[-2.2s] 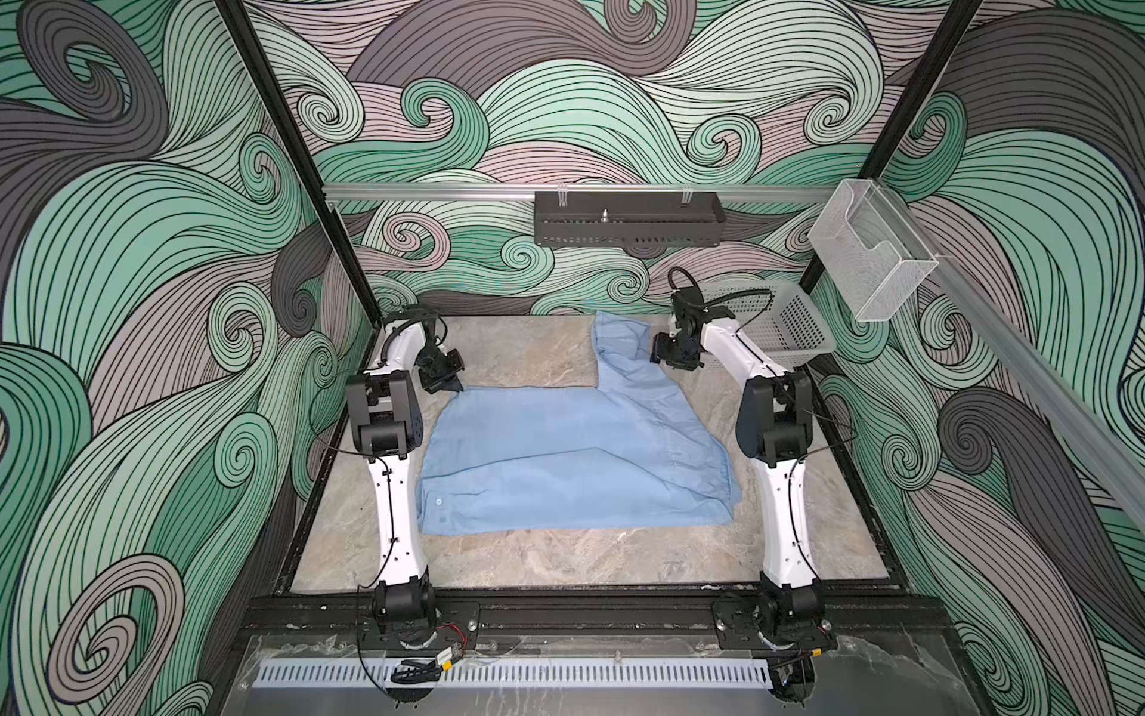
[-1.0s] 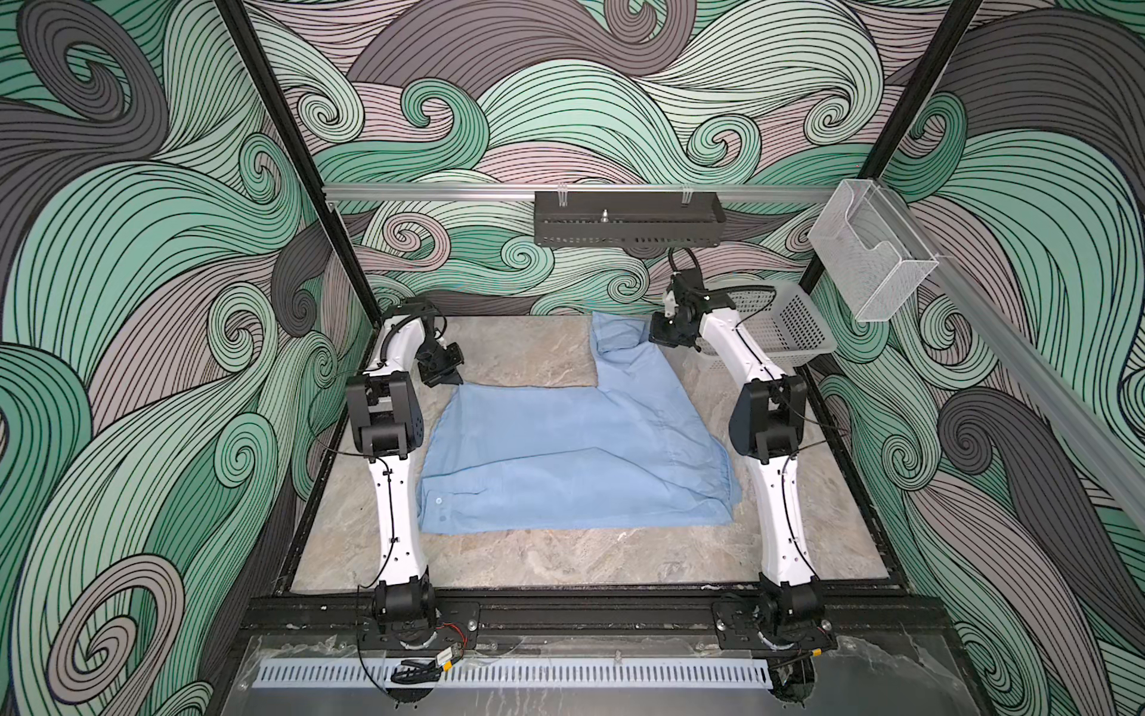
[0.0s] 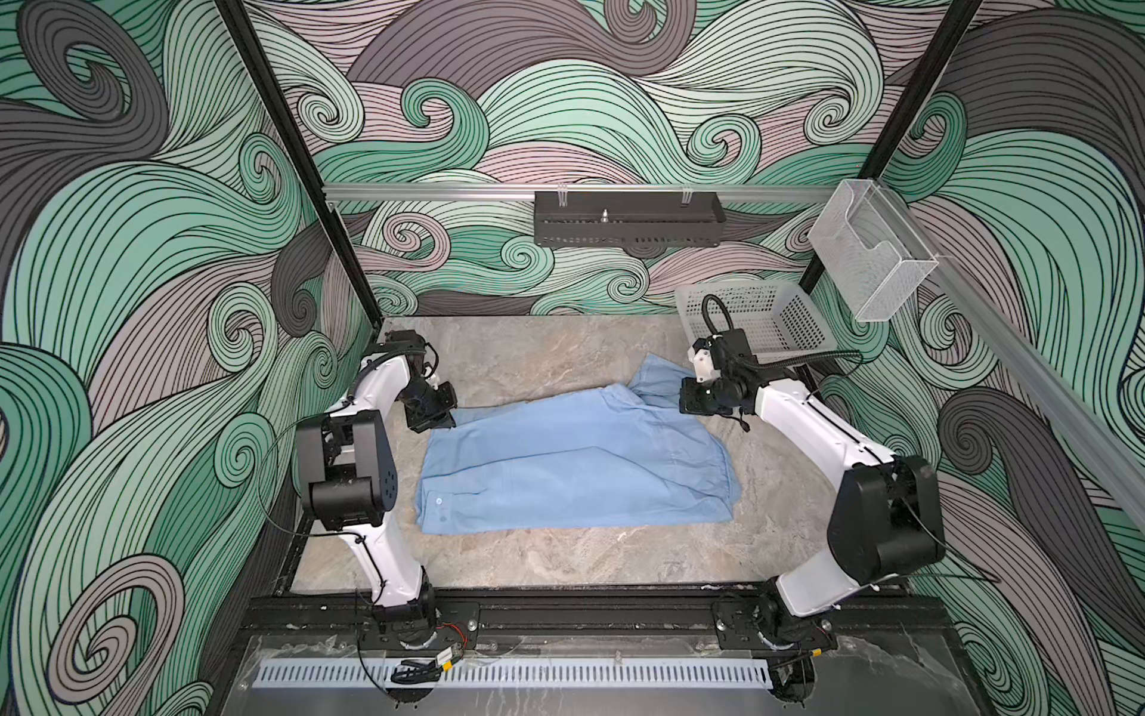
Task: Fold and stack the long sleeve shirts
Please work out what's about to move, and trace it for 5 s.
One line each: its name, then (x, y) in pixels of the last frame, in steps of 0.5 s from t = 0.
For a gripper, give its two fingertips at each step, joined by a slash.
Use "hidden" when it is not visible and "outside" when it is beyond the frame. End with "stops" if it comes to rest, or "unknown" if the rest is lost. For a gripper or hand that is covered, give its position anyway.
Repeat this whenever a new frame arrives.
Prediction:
robot's left gripper: (454, 425)/(454, 425) (448, 448)/(448, 448) (448, 454)/(449, 454) (433, 451)/(451, 443) (476, 450)/(490, 441) (457, 459)/(476, 446) (459, 422)/(480, 410) (458, 431)/(480, 418) (460, 426)/(482, 416) (488, 426)/(509, 421) (545, 445)/(574, 484)
robot's right gripper: (680, 402)/(681, 402) (694, 439)/(695, 439) (706, 455)/(707, 455) (695, 450)/(714, 450) (657, 431)/(665, 431) (660, 446)/(676, 448) (668, 411)/(695, 418) (666, 421)/(667, 422) (632, 405)/(633, 406) (607, 432)/(608, 432) (604, 443)/(605, 443)

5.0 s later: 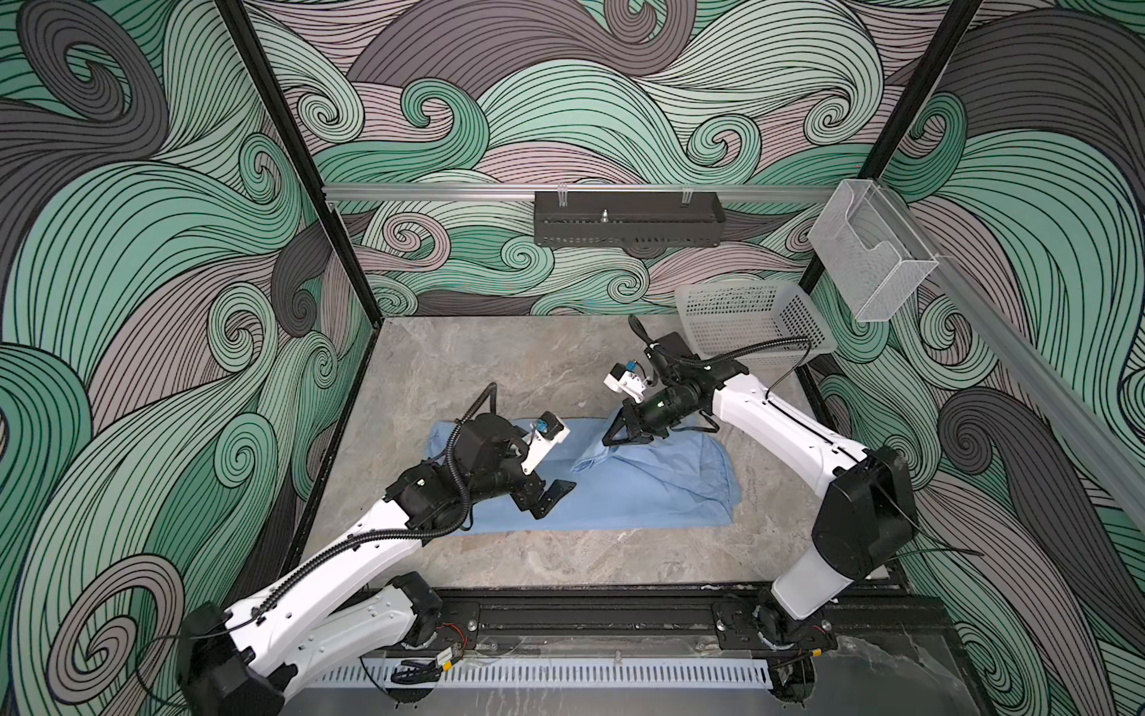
robot's left gripper: (545, 445)/(574, 484) (584, 428)/(608, 469) (595, 453)/(595, 454) (556, 513)/(556, 514) (543, 540)/(543, 541) (540, 532)/(541, 533) (526, 465)/(526, 466) (506, 439)/(507, 440) (489, 418)/(489, 418) (480, 421)/(480, 421) (566, 488)/(567, 488)
robot's right gripper: (604, 443)/(605, 443) (602, 448)/(602, 448) (601, 447)/(607, 448) (646, 398)/(658, 401) (659, 417)/(668, 420) (665, 431)/(667, 432) (676, 440)/(678, 440) (680, 432)/(686, 434) (687, 426)/(687, 427) (689, 429)/(690, 429) (692, 401)/(695, 402)

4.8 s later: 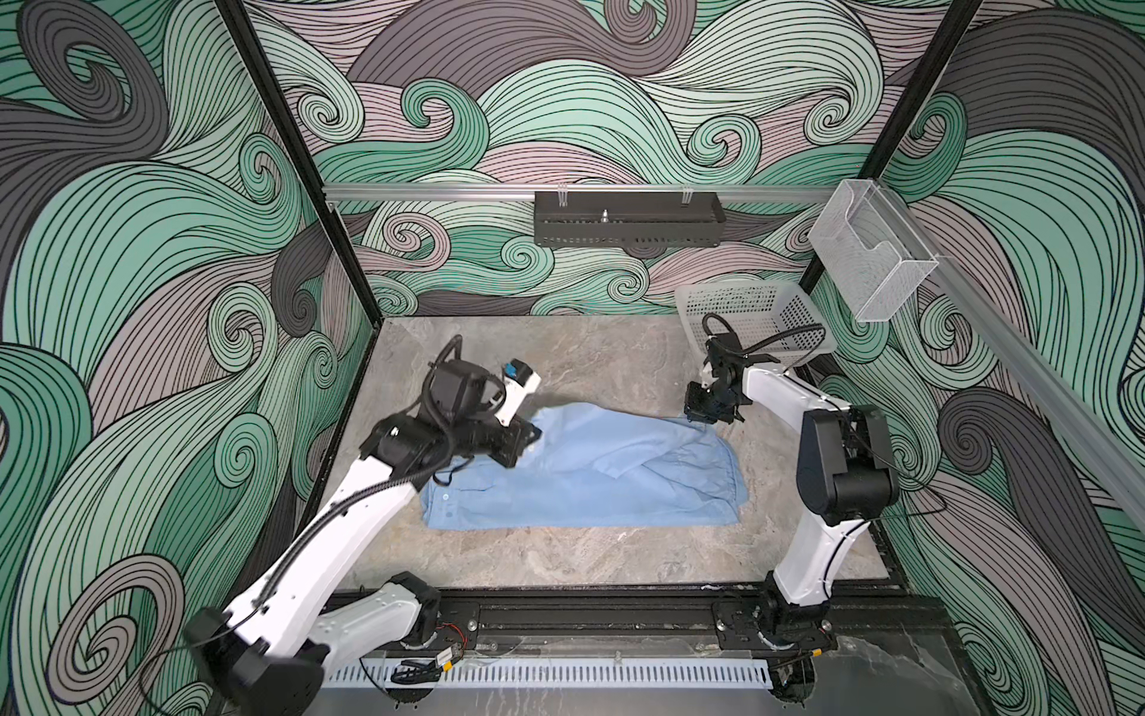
light blue long sleeve shirt: (583, 469) (583, 473) (583, 476) (583, 469) (585, 467) (585, 467) (585, 469) (585, 471) (580, 470) (567, 468) (554, 466)
robot's left gripper: (538, 433)/(538, 433) (588, 554)/(588, 554) (585, 509)/(585, 510) (520, 428)/(520, 428) (480, 429)/(480, 429) (471, 430)/(471, 430) (469, 436)/(470, 436) (451, 432)/(476, 429) (483, 436)/(501, 433) (488, 492)/(503, 483) (506, 517)/(518, 504)
robot's right gripper: (689, 416)/(691, 417) (692, 404)/(695, 405) (687, 425)/(690, 426) (692, 432)/(694, 432) (694, 431)/(696, 432) (694, 431)/(696, 432) (694, 428)/(700, 430) (695, 404)/(711, 408) (683, 468)/(700, 475) (658, 444)/(673, 450) (623, 391)/(637, 392)

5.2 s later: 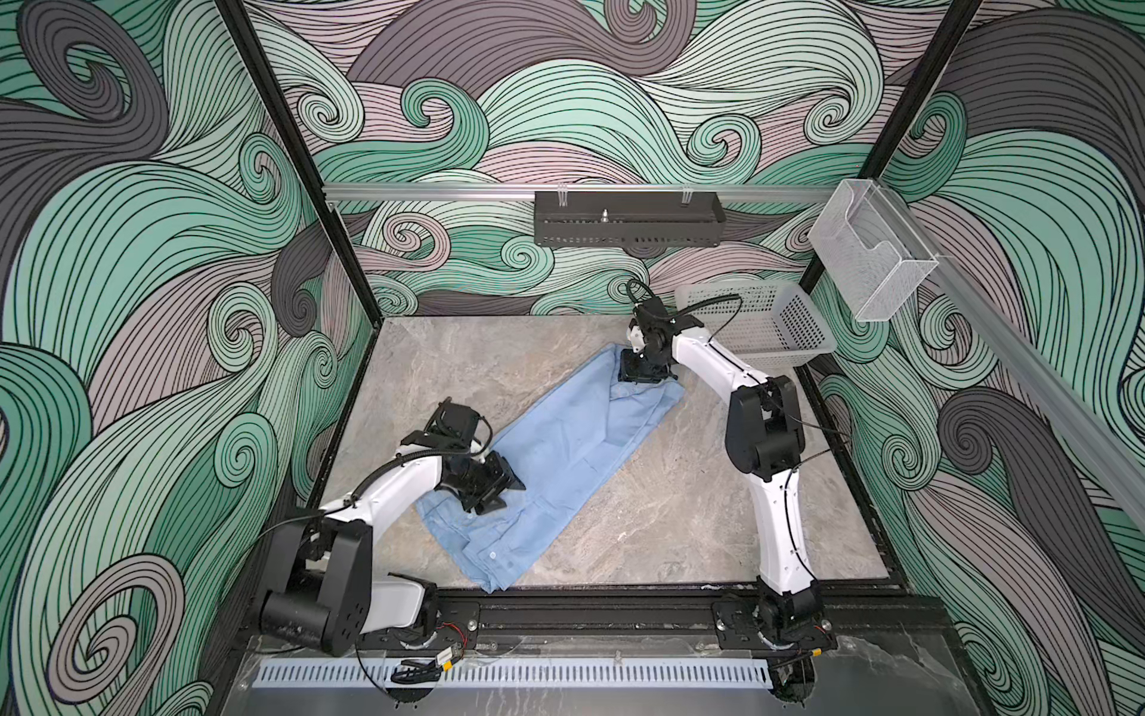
light blue long sleeve shirt: (549, 465) (545, 467) (553, 463) (565, 459) (574, 455) stops
robot's left gripper: (507, 503)/(524, 487) (470, 438)/(498, 425) (466, 494)/(497, 481) (512, 525)/(539, 508) (523, 492)/(553, 477) (485, 543)/(516, 526) (496, 575)/(522, 552) (521, 572)/(544, 549) (531, 566)/(539, 558) (538, 562)/(538, 562) (535, 570)/(536, 570)
robot's right gripper: (620, 377)/(635, 378) (625, 437)/(647, 443) (610, 437)/(630, 444) (593, 394)/(610, 395) (605, 379)/(625, 379) (639, 472)/(662, 476) (641, 543)/(665, 552) (621, 552)/(645, 563) (616, 553)/(631, 560) (613, 556)/(618, 558) (604, 570)/(605, 570)

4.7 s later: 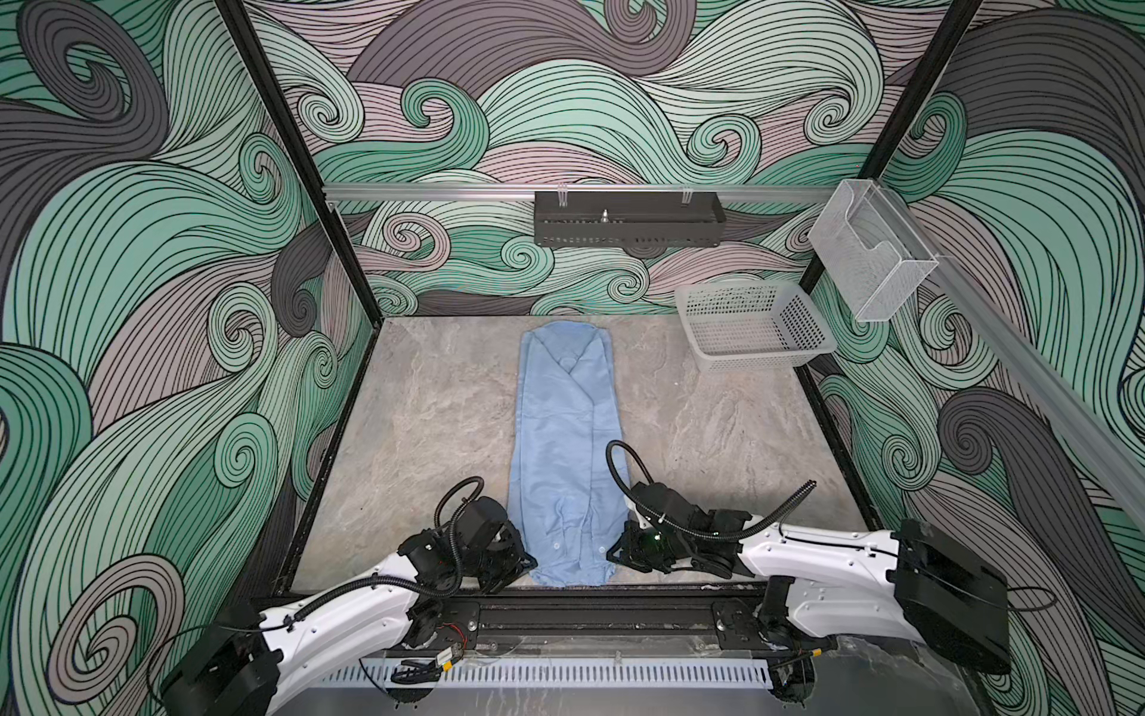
light blue long sleeve shirt: (569, 456) (570, 442) (569, 421) (567, 406) (569, 448) (568, 439) (568, 422) (569, 413) stops
robot's left gripper: (535, 566)/(536, 566) (540, 546)/(540, 545) (538, 479)/(538, 478) (541, 464)/(541, 463) (538, 541)/(538, 541) (540, 473)/(540, 473) (538, 441)/(538, 441) (542, 423)/(543, 423) (541, 425)/(548, 411) (524, 382)/(536, 366) (525, 473)/(538, 459)
robot's right gripper: (608, 558)/(609, 558) (600, 554)/(601, 554) (592, 487)/(594, 488) (592, 467)/(593, 468) (605, 537)/(606, 538) (599, 466)/(600, 467) (592, 442)/(593, 443) (599, 426)/(599, 427) (599, 418)/(609, 430) (622, 387)/(637, 395) (589, 446)/(596, 438)

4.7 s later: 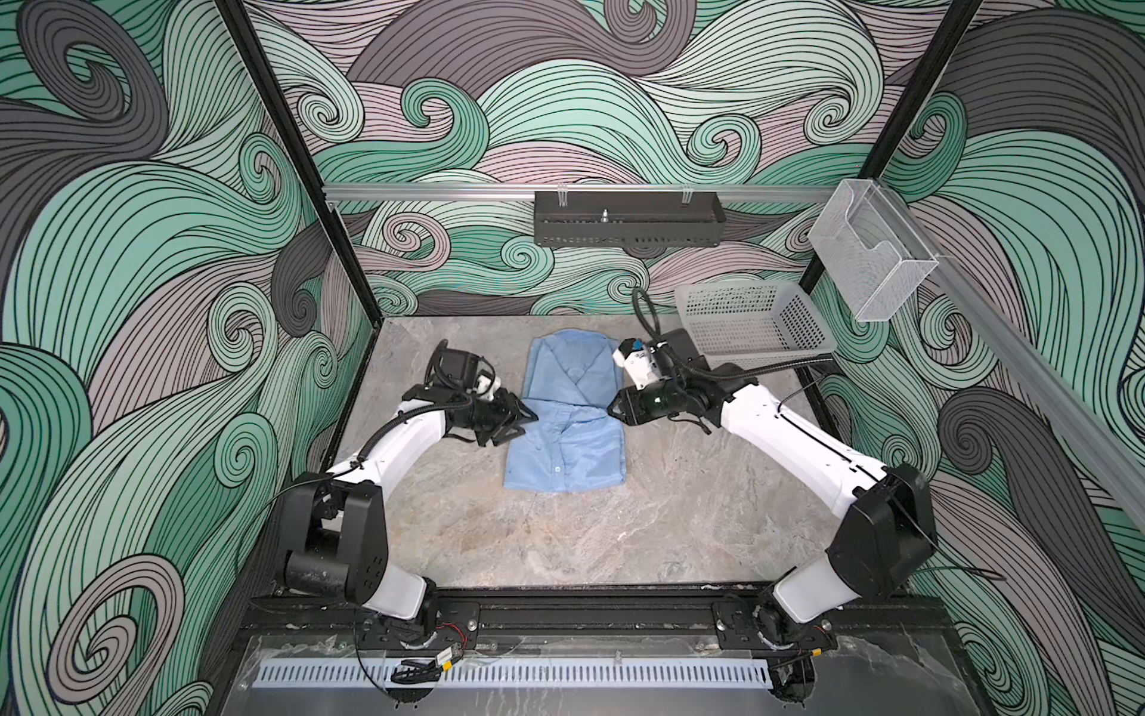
light blue long sleeve shirt: (569, 412) (569, 412) (569, 412) (571, 412) (572, 413) (582, 446) (585, 455) (585, 456) (585, 456) (587, 458) (593, 465)
robot's left gripper: (526, 431)/(538, 418) (526, 468)/(539, 454) (525, 467)/(539, 452) (549, 466)/(562, 452) (566, 462)/(578, 450) (528, 456)/(547, 446) (513, 463)/(533, 452) (496, 471)/(515, 456) stops
robot's right gripper: (609, 411)/(620, 408) (574, 433)/(581, 426) (585, 406)/(595, 402) (591, 359)/(603, 355) (600, 391)/(610, 388) (613, 461)/(625, 459) (593, 437)/(607, 436) (566, 458)/(586, 460) (552, 462)/(573, 466) (553, 453)/(553, 453) (573, 460)/(574, 460)

